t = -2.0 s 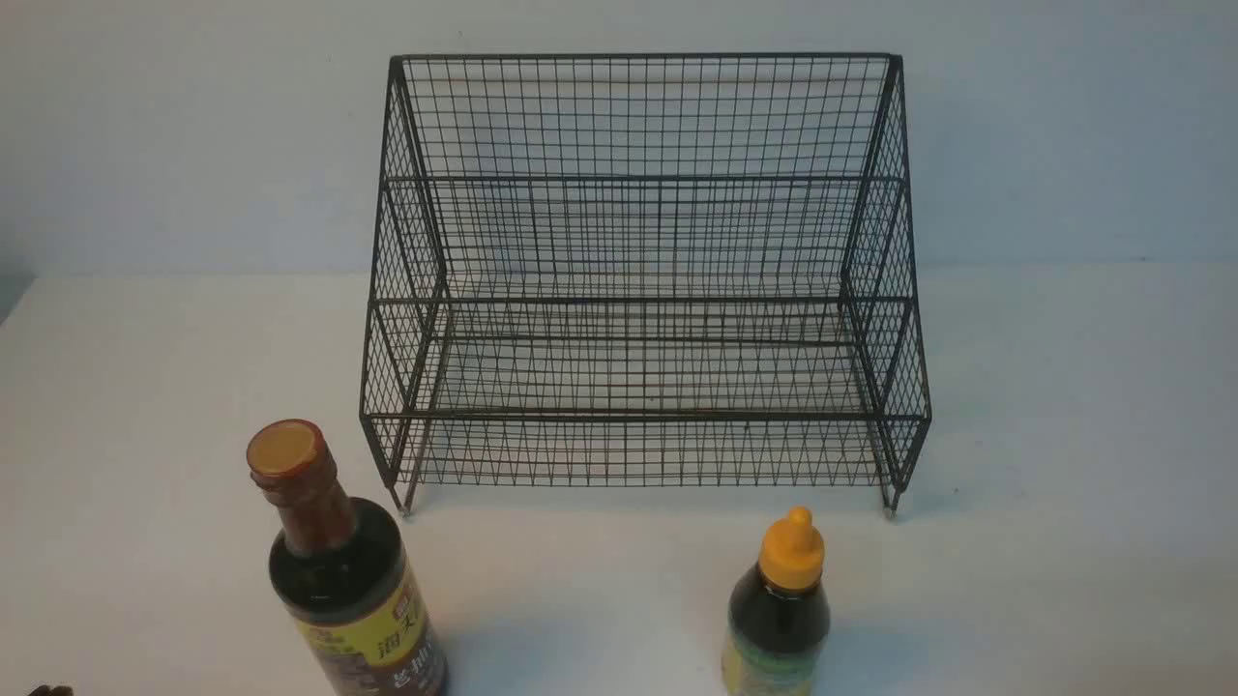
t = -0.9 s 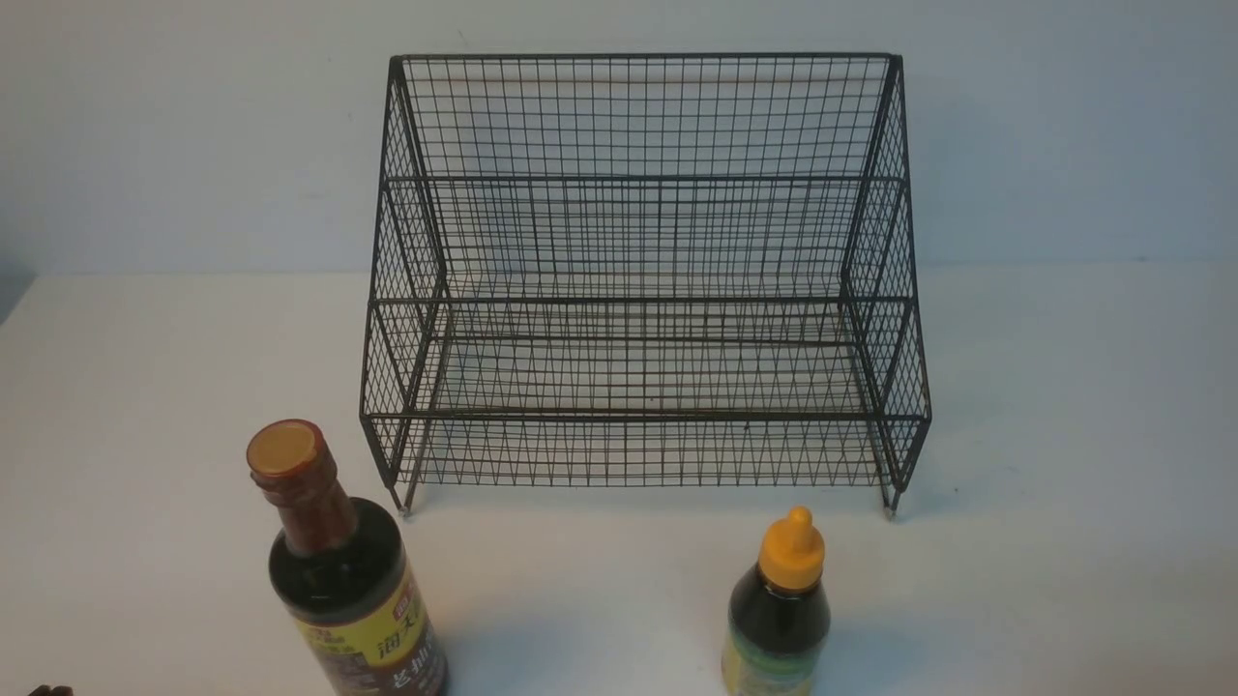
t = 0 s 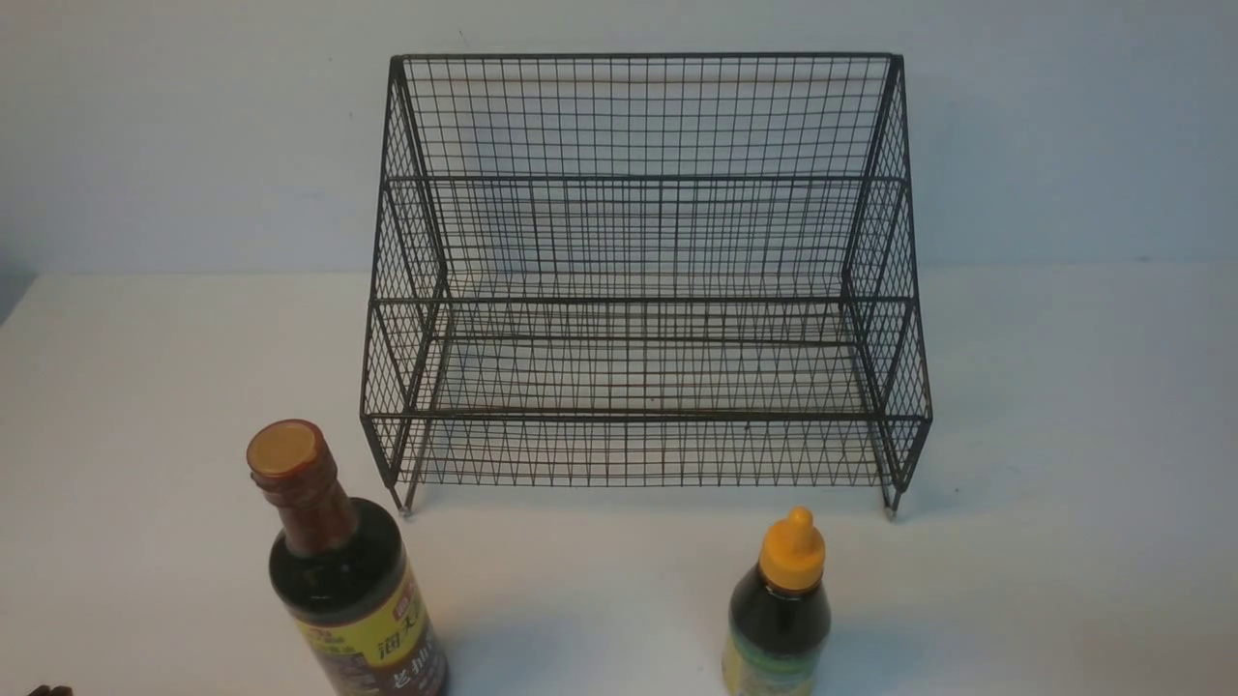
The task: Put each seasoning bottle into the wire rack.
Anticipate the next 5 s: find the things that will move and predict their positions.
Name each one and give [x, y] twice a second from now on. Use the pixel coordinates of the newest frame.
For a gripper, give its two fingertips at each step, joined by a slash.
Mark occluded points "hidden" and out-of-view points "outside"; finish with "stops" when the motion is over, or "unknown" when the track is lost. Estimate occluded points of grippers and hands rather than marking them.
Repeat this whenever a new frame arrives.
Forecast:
small sauce bottle with orange nozzle cap: [778, 623] [778, 623] [778, 623] [779, 622] [802, 607] [828, 507] [857, 349] [857, 333] [849, 352] [841, 371] [841, 371]
robot's right gripper: outside outside [961, 590]/[975, 579] [770, 587]/[836, 526] [760, 574]/[798, 544] [810, 353]/[855, 317] [838, 218]/[890, 204] [820, 289]/[868, 286] [819, 295]/[870, 292] [865, 262]/[963, 252] [1094, 228]/[1156, 212]

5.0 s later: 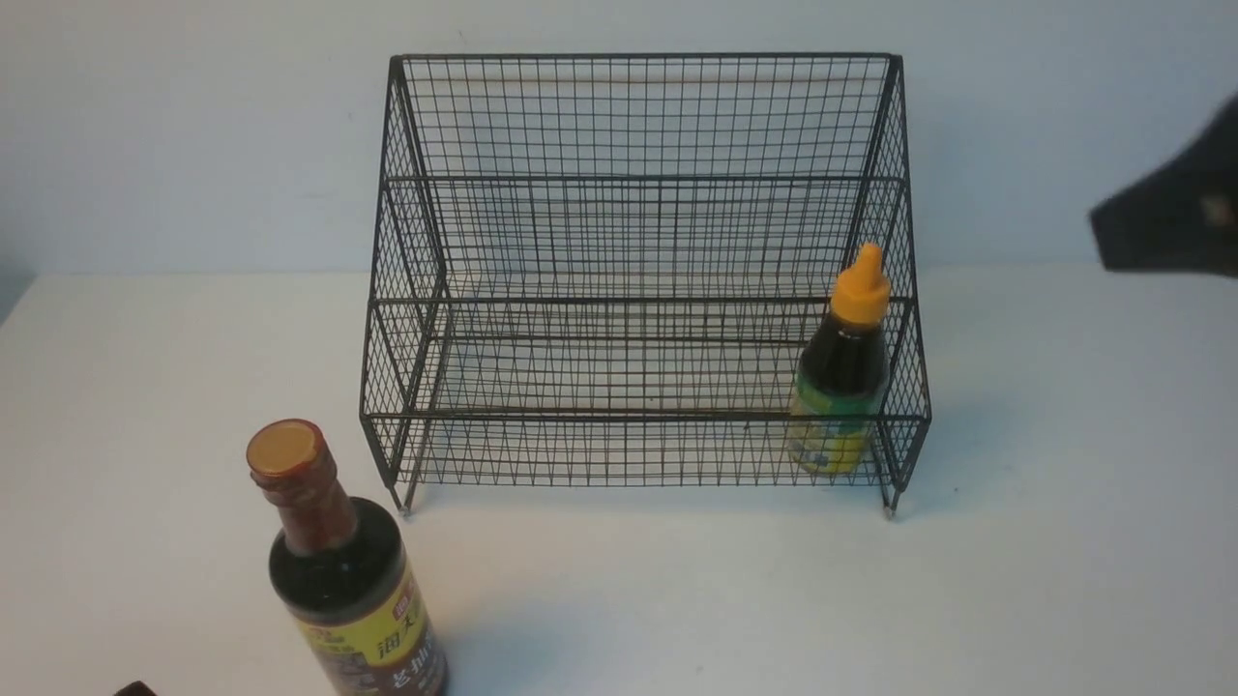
tall soy sauce bottle with brown cap: [348, 584] [348, 584] [348, 584] [348, 584] [331, 398] [392, 277] [421, 264] [428, 305] [433, 323] stops
robot's left gripper: outside outside [195, 472]/[301, 531] [288, 435]/[360, 472] [304, 213]/[347, 235] [377, 28]/[414, 35] [412, 94]/[445, 109] [427, 174]/[461, 189] [376, 144]/[449, 170] [293, 67]/[376, 100] [345, 147]/[366, 155]
robot's right gripper: [1094, 228]/[1156, 212] outside outside outside outside outside outside outside outside outside outside

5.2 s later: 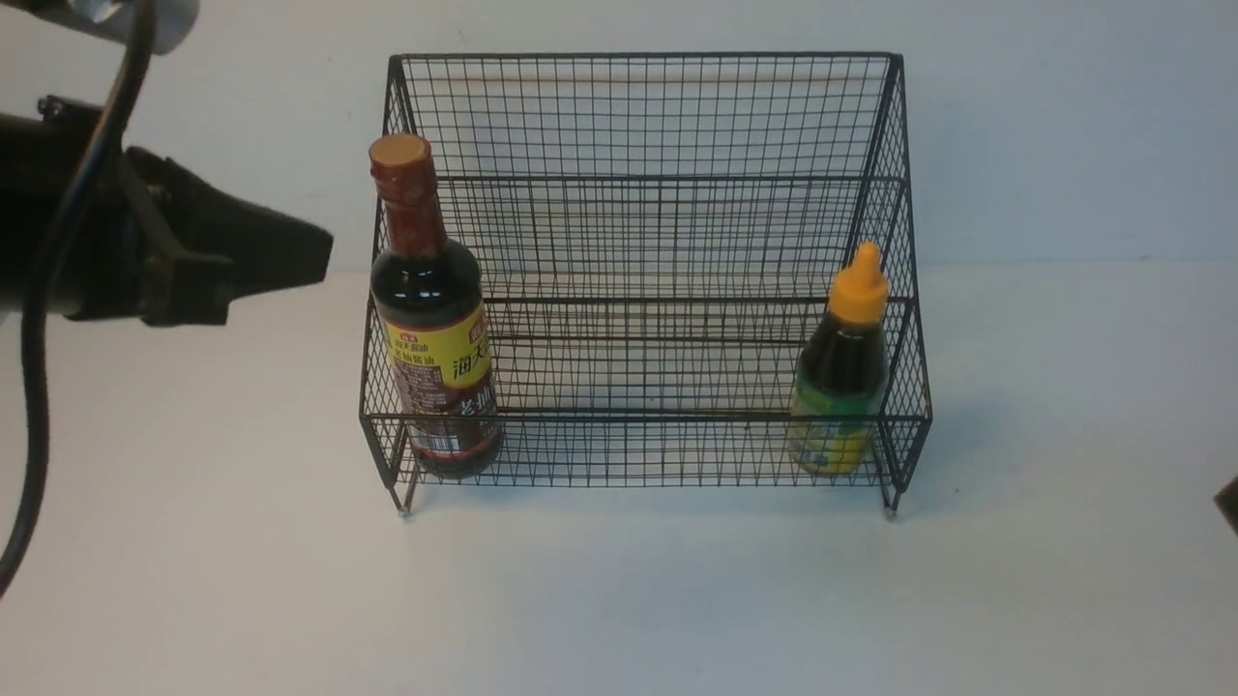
robot's left gripper: [319, 258]/[319, 258] [285, 296]/[285, 296] [186, 353]/[186, 353] outside outside [49, 673]/[49, 673] outside stops

